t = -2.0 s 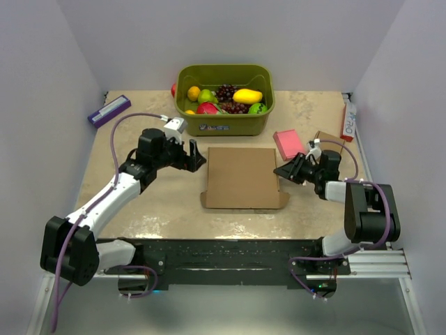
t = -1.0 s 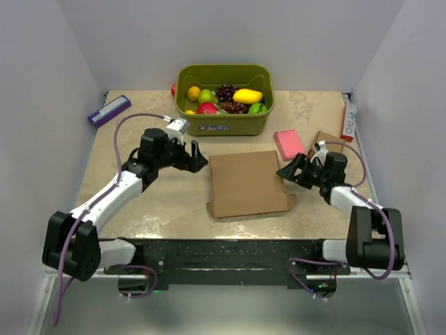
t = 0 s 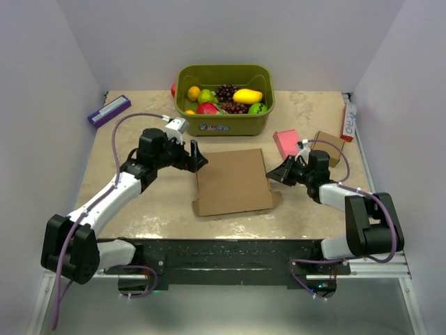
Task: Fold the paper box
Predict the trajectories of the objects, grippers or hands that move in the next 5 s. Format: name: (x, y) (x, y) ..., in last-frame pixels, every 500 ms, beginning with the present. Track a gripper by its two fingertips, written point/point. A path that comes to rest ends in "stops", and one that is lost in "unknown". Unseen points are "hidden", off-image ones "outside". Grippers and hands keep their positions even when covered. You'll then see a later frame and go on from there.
large brown cardboard box: (234, 182) (236, 179) (237, 178) (238, 177) (238, 177) (240, 178) (243, 180) (242, 182) (239, 182) stops
robot's left gripper: (189, 154)/(207, 160) (189, 153)/(207, 160) (189, 154)/(207, 160) (195, 166)/(211, 168) (202, 172)/(216, 173) (207, 171)/(217, 170) (208, 174)/(217, 173) (207, 176)/(214, 173) (206, 176)/(212, 172) stops
robot's right gripper: (267, 174)/(268, 175) (269, 174)/(270, 175) (273, 174)/(274, 175) (273, 174)/(274, 175) (273, 174)/(274, 175) (274, 176)/(278, 178) (260, 170)/(279, 168) (234, 198)/(253, 183) (212, 216)/(229, 195) (213, 211)/(229, 195) (219, 203)/(235, 189)

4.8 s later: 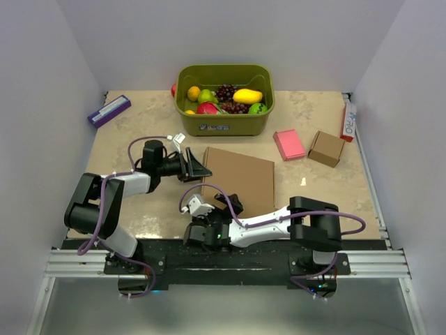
large brown cardboard box: (238, 184) (238, 182) (236, 179) (234, 176) (233, 174) (235, 176) (237, 178) (239, 179) (241, 178) (245, 175) (244, 174)
robot's left gripper: (205, 176)/(211, 173) (205, 173)/(211, 170) (205, 172)/(211, 169) (204, 175)/(210, 171) (199, 167)/(208, 165) (203, 172)/(210, 169) (204, 172)/(209, 168) (205, 173)/(209, 168) (205, 175)/(209, 168) (184, 156)/(194, 153) (168, 143)/(183, 145)
robot's right gripper: (219, 207)/(235, 193) (218, 200)/(232, 186) (220, 197)/(228, 188) (227, 198)/(234, 190) (232, 196)/(240, 186) (223, 201)/(240, 182) (219, 199)/(235, 182) (223, 194)/(237, 181) (227, 194)/(237, 182) (239, 188)/(252, 174) (233, 186)/(244, 170)

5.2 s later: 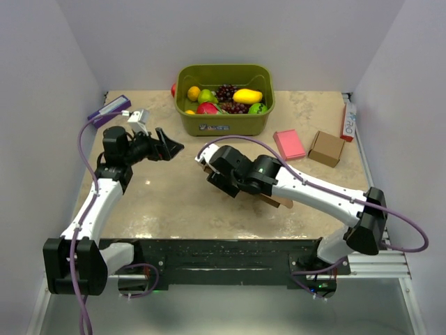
large brown cardboard box: (245, 174) (246, 170) (247, 167) stops
robot's left gripper: (167, 144)/(183, 145) (166, 145)/(182, 146) (168, 146)/(183, 147) (170, 145)/(185, 148) (177, 145)/(191, 149) (187, 139)/(203, 147) (197, 130)/(212, 137) (205, 129)/(217, 136) (208, 131)/(217, 136) (212, 131)/(216, 134) (216, 134)/(217, 135)
robot's right gripper: (230, 183)/(241, 167) (229, 178)/(239, 160) (225, 170)/(238, 148) (228, 158)/(243, 136) (242, 142)/(268, 126) (278, 163)/(308, 161) (280, 169)/(306, 168) (283, 171)/(305, 171) (285, 170)/(304, 170) (286, 167)/(301, 167) (290, 166)/(294, 166)

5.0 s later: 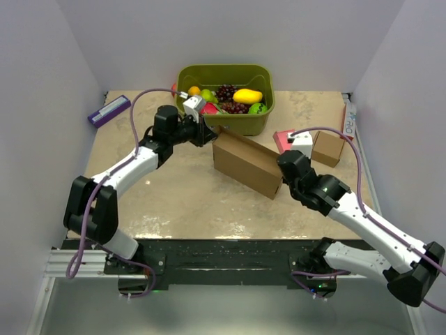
large brown cardboard box: (248, 163) (242, 164) (240, 164) stops
robot's left gripper: (217, 134)/(217, 134) (207, 142)/(208, 143) (205, 143)/(205, 143) (206, 143)/(206, 143) (205, 143)/(205, 143) (204, 142)/(204, 142) stops
robot's right gripper: (290, 166)/(294, 166) (284, 164)/(286, 163) (282, 162)/(284, 162) (282, 161)/(284, 161) (282, 160)/(283, 160) (280, 159)/(281, 159) (279, 160)/(280, 160) (279, 160)/(279, 160) (279, 155)/(280, 155) (274, 156)/(280, 156) (273, 157)/(283, 158)

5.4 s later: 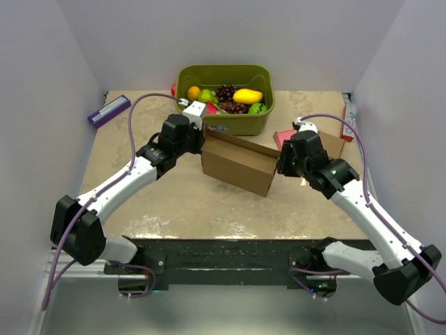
robot's left gripper: (204, 139)/(204, 139) (204, 139)/(204, 139) (203, 139)/(203, 139) (203, 138)/(203, 138) (202, 138)/(202, 138) (202, 138)/(202, 138) (202, 138)/(202, 138) (202, 138)/(202, 138) (202, 139)/(203, 139) (198, 140)/(204, 142) (195, 139)/(211, 147)
robot's right gripper: (278, 164)/(284, 164) (280, 164)/(281, 164) (278, 164)/(278, 164) (277, 162)/(277, 162) (276, 158)/(276, 158) (275, 157)/(275, 157) (275, 159)/(276, 159) (275, 160)/(275, 160) (275, 163)/(275, 163) (275, 165)/(282, 167) (268, 162)/(291, 167)

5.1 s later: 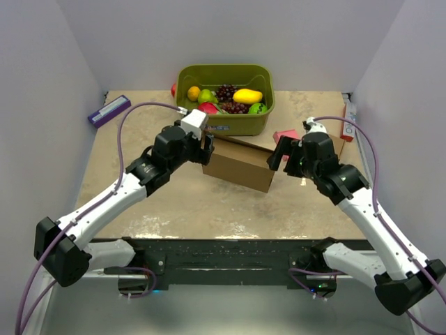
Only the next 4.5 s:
robot's left gripper: (195, 138)/(213, 147) (190, 135)/(213, 143) (180, 119)/(202, 122) (189, 121)/(207, 123) (192, 122)/(209, 124) (194, 124)/(209, 126) (196, 124)/(209, 126) (195, 129)/(208, 130) (195, 131)/(208, 133) (196, 134)/(208, 136)
robot's right gripper: (269, 159)/(293, 164) (278, 148)/(303, 155) (303, 135)/(324, 146) (272, 145)/(294, 155) (272, 145)/(294, 155) (270, 144)/(291, 155) (271, 146)/(290, 156) (272, 149)/(288, 157) (274, 155)/(290, 163) (274, 159)/(290, 168)

